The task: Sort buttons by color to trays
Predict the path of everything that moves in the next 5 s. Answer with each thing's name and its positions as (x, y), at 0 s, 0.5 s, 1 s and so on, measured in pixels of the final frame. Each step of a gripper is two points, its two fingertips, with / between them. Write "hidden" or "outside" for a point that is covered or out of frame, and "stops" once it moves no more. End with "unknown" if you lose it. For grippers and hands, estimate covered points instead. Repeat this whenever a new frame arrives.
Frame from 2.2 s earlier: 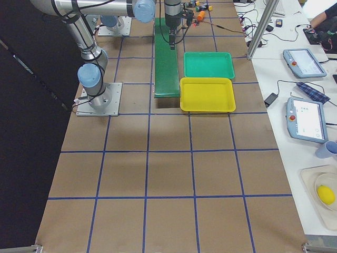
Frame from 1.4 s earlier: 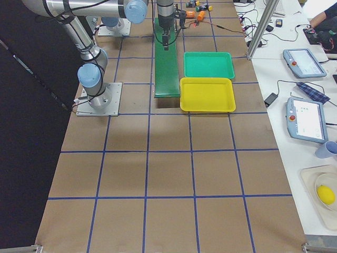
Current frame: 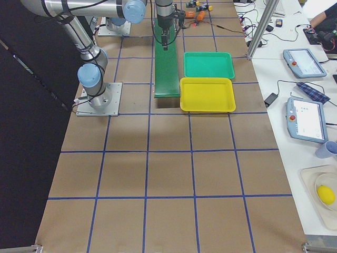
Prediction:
orange cylinder: (189, 14) (189, 14) (188, 14) (186, 9) hidden hidden hidden (168, 27) (165, 28) (161, 30) hidden
robot's left gripper: (198, 1)/(197, 6) (197, 13)/(195, 18) (194, 15)/(193, 18) (192, 10)/(191, 12) (182, 11)/(178, 13) (174, 19)/(168, 20) (174, 20)/(168, 22) (174, 21)/(167, 22) (183, 12)/(172, 15) outside outside/(203, 0)

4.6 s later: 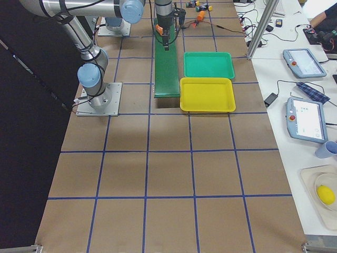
orange cylinder: (160, 30) hidden hidden hidden (163, 35) (163, 36) (163, 37) (164, 39) (164, 40) (164, 42) (165, 44)
robot's left gripper: outside outside/(203, 1) outside/(200, 2) (197, 1)/(196, 5) (193, 0)/(193, 5) (191, 1)/(192, 6) (191, 4)/(192, 8) outside/(191, 2) outside/(187, 1) (172, 17)/(172, 20) (164, 24)/(164, 26)

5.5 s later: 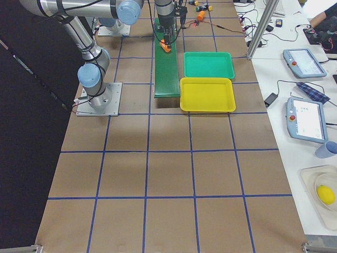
orange cylinder: (165, 46) (165, 48) (165, 49) (165, 51) (166, 52) (166, 53) (166, 55) (166, 57) (166, 59) (166, 61) (166, 63)
green push button: (161, 28) (161, 30) (161, 31) (161, 32) (161, 34) (161, 35) (161, 37) (161, 39) (161, 40) (162, 42) (162, 43)
robot's left gripper: (169, 17)/(168, 22) outside/(179, 2) outside outside outside/(194, 3) (197, 0)/(194, 5) outside/(192, 1) outside/(189, 0) (176, 12)/(176, 14) (169, 23)/(169, 26) (167, 25)/(167, 28)

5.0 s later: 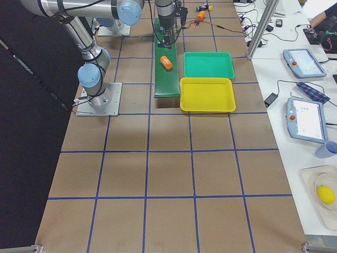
orange cylinder: (166, 63) (166, 64) (166, 66) (166, 68) (166, 70) (166, 72) (166, 74) (166, 76) (167, 79) (167, 80) (167, 82)
orange cylinder: (201, 16) (201, 16) (201, 16) (201, 16) (201, 16) (201, 16) (202, 16) (194, 7) hidden hidden hidden
green push button: (162, 43) (162, 45) (162, 47) (162, 48) (162, 50) (162, 52) (162, 54) (163, 56) (163, 57) (163, 59) (163, 61)
yellow push button: hidden hidden hidden hidden (167, 36) hidden hidden (166, 41) (167, 43) hidden hidden
robot's left gripper: (166, 25)/(166, 28) (177, 10)/(177, 15) outside/(196, 4) (216, 4)/(207, 7) (211, 13)/(202, 15) (206, 14)/(198, 15) (205, 14)/(200, 15) (195, 6)/(190, 7) (175, 10)/(170, 10) (169, 19)/(164, 20) (173, 15)/(164, 17)
robot's right gripper: (172, 37)/(170, 49) (172, 37)/(169, 49) (171, 38)/(168, 50) (168, 42)/(166, 54) (167, 44)/(164, 56) (164, 50)/(162, 62) (166, 51)/(163, 62) (167, 48)/(165, 59) (168, 48)/(166, 58) (171, 54)/(168, 63) (169, 55)/(167, 64)

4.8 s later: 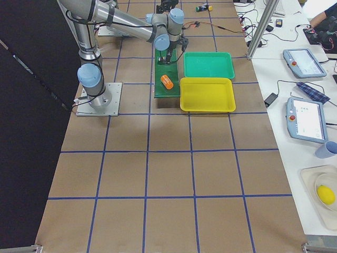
orange cylinder: (167, 82) (168, 84) (170, 85) (172, 87) (174, 88) (176, 98) (177, 109) (179, 119) (181, 119) (182, 119) (184, 120)
green push button: (163, 60) (163, 62) (170, 62) (188, 61) (206, 60) (209, 62) (209, 65) stops
yellow push button: hidden hidden hidden hidden (166, 53) (166, 54) (166, 56) (167, 57) (169, 58) (172, 58) (180, 60)
robot's left gripper: (170, 19)/(162, 21) (181, 1)/(174, 5) outside outside/(201, 4) (202, 6)/(203, 11) (201, 9)/(202, 12) (194, 4)/(195, 7) (182, 10)/(183, 12) (171, 18)/(171, 21) (167, 24)/(167, 27) (178, 8)/(178, 14)
robot's right gripper: (170, 55)/(167, 64) (166, 58)/(164, 66) (169, 60)/(168, 63) (189, 53)/(188, 56) (209, 59)/(208, 63) (205, 51)/(204, 60) (180, 47)/(176, 56) (173, 52)/(169, 61) (170, 57)/(167, 64) (170, 60)/(169, 63) (188, 63)/(187, 66)

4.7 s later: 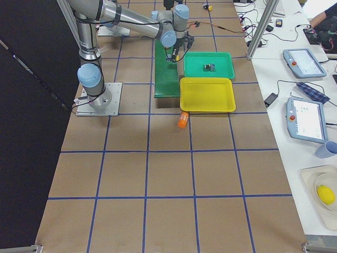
orange cylinder: hidden (165, 44) (165, 46) (166, 47) (166, 48) (166, 50) (166, 52) (166, 53) (166, 55) (166, 57) (167, 59)
yellow push button: (173, 58) (185, 61) (191, 71) (197, 80) (203, 90) stops
robot's left gripper: (169, 21)/(169, 26) (186, 0)/(186, 6) outside/(203, 2) (214, 3)/(209, 7) (209, 11)/(205, 14) (203, 10)/(203, 11) (193, 10)/(193, 10) (178, 17)/(178, 17) (172, 30)/(172, 30) (169, 29)/(169, 33) (169, 20)/(169, 26)
robot's right gripper: (175, 59)/(174, 62) (196, 69)/(195, 72) (209, 84)/(208, 88) (207, 77)/(205, 87) (189, 56)/(187, 66) (178, 47)/(175, 57) (174, 48)/(171, 59) (170, 49)/(167, 60) stops

